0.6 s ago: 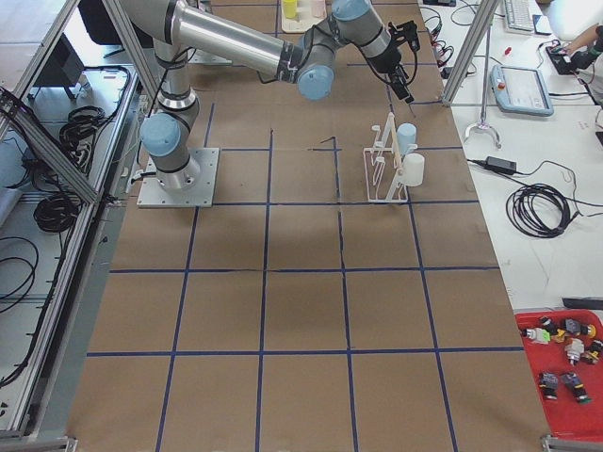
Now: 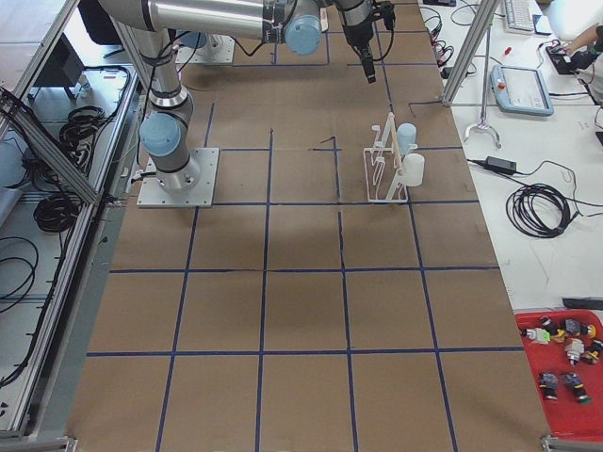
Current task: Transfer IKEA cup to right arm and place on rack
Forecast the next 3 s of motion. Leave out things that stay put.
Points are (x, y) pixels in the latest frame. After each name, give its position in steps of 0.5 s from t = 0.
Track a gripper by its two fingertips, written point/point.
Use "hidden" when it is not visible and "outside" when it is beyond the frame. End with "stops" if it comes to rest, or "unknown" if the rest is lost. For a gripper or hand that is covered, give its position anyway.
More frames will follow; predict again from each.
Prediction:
robot's right gripper: (368, 64)/(372, 82) (334, 59)/(336, 77) (327, 61)/(326, 79) stops

